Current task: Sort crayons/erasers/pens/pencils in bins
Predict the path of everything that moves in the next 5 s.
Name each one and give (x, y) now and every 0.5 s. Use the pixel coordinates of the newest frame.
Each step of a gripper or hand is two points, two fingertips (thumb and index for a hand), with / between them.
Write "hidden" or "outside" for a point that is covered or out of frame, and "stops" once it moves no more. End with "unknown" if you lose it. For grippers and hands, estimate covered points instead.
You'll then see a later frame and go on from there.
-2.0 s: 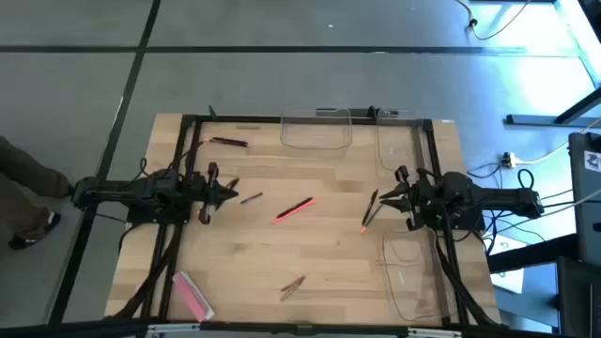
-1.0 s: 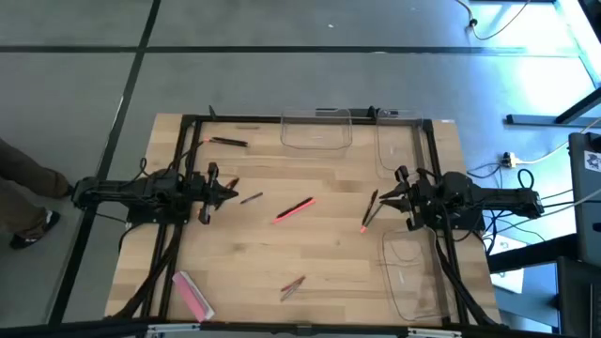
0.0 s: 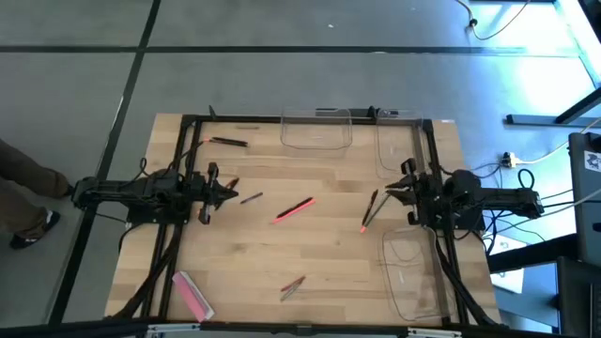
robot's right gripper: (386, 188)/(386, 185) (394, 165)/(394, 165) (397, 181)/(397, 181) (395, 188)/(395, 188) (392, 191)/(392, 191) (382, 196)/(382, 196) (372, 206)/(369, 200) (363, 229)/(359, 223) (358, 234)/(355, 228) (364, 233)/(362, 229) (358, 233)/(356, 228)

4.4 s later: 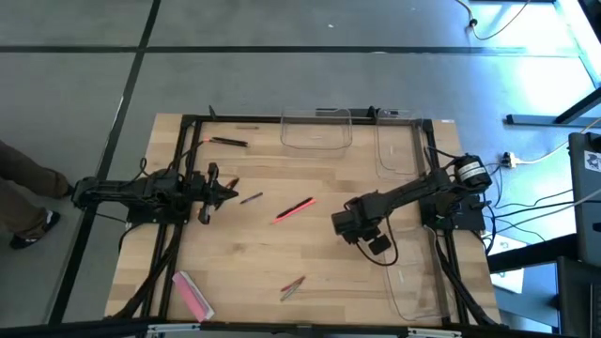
robot's left gripper: (238, 195)/(238, 195) (238, 195)/(238, 195) (238, 195)/(238, 195) (238, 195)/(238, 195) (238, 195)/(238, 195) (238, 195)/(238, 195) (238, 195)/(238, 195) (238, 195)/(238, 195) (238, 195)/(238, 195) (236, 184)/(236, 184) (237, 176)/(237, 176)
robot's right gripper: (365, 233)/(363, 229) (362, 232)/(359, 228) (353, 231)/(352, 226) (353, 228)/(352, 223) (365, 227)/(364, 222) (364, 232)/(363, 227) (364, 233)/(362, 228) (364, 231)/(363, 229) (362, 231)/(362, 229) (347, 229)/(346, 227) (325, 210)/(325, 208)

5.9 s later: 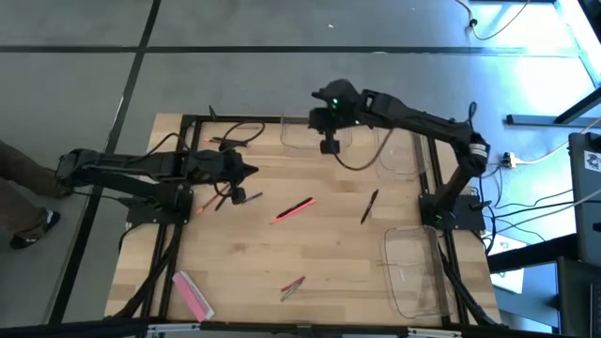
human hand: outside outside (327, 324)/(333, 313) (325, 319)/(330, 309) (323, 314)/(329, 304) (321, 312)/(327, 301) (319, 314)/(325, 301) outside outside outside outside
robot's left gripper: (258, 170)/(258, 170) (258, 165)/(258, 165) (257, 162)/(257, 162) (257, 162)/(257, 162) (257, 162)/(257, 162) (257, 162)/(257, 162) (256, 162)/(256, 162) (258, 169)/(258, 169) (254, 172)/(254, 172) (259, 179)/(259, 179) (246, 180)/(246, 180)
robot's right gripper: (309, 125)/(309, 124) (305, 121)/(305, 119) (303, 126)/(303, 125) (302, 129)/(302, 127) (300, 130)/(301, 128) (301, 131)/(301, 126) (300, 126)/(300, 120) (310, 155)/(307, 149) (331, 191)/(326, 187) (358, 203)/(354, 197) (355, 199)/(353, 192)

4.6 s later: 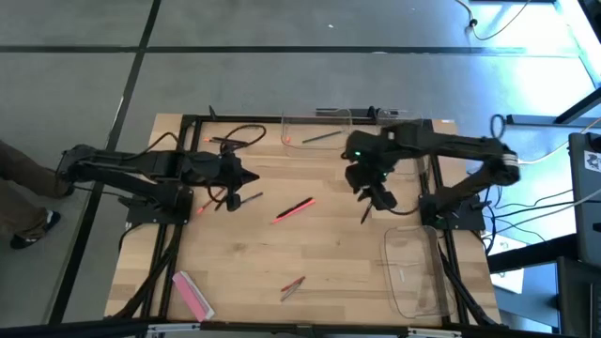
robot's left gripper: (259, 177)/(259, 177) (241, 182)/(241, 182) (240, 187)/(241, 188) (245, 190)/(248, 195) (251, 193)/(254, 198) (254, 193)/(256, 198) (253, 193)/(256, 198) (256, 197)/(256, 199) stops
robot's right gripper: (358, 199)/(355, 192) (354, 200)/(353, 193) (348, 206)/(346, 199) (348, 207)/(346, 200) (348, 208)/(346, 201) (348, 208)/(346, 201) (348, 208)/(346, 201) (348, 208)/(346, 201) (348, 208)/(346, 201) (341, 212)/(339, 205) (333, 211)/(330, 204)

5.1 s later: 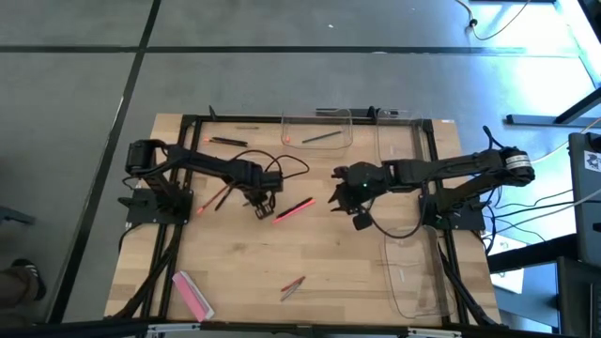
blue crayon: (254, 200) hidden hidden hidden hidden hidden hidden hidden hidden hidden (301, 192)
robot's left gripper: (261, 198)/(261, 199) (280, 201)/(281, 201) (291, 204)/(291, 204) (292, 204)/(292, 204) (292, 204)/(292, 204) (293, 204)/(293, 204) (294, 204)/(294, 204) (294, 204)/(294, 204) (294, 203)/(294, 205) (289, 202)/(290, 207) (283, 189)/(284, 194)
robot's right gripper: (331, 210)/(328, 203) (322, 213)/(319, 207) (304, 209)/(301, 203) (297, 206)/(295, 200) (296, 204)/(294, 198) (296, 203)/(295, 199) (297, 203)/(295, 199) (296, 203)/(296, 200) (296, 203)/(296, 201) (298, 203)/(297, 201) (303, 197)/(302, 195)

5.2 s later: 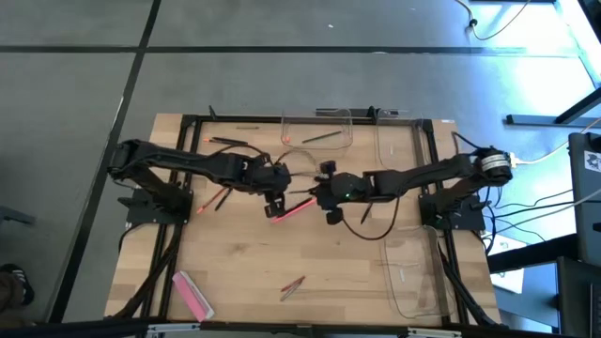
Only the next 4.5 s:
robot's left gripper: (282, 184)/(284, 190) (283, 174)/(285, 180) (294, 176)/(296, 182) (298, 177)/(300, 183) (298, 177)/(300, 183) (298, 177)/(300, 184) (298, 177)/(300, 184) (298, 177)/(300, 183) (294, 181)/(295, 187) (282, 186)/(284, 192)
robot's right gripper: (312, 191)/(311, 189) (350, 159)/(351, 157) (391, 144)/(393, 142) (399, 152)/(401, 151) (395, 152)/(397, 151) (392, 155)/(394, 154) (390, 158)/(392, 157) (388, 158)/(393, 156) (384, 152)/(390, 148) (361, 171)/(362, 164)

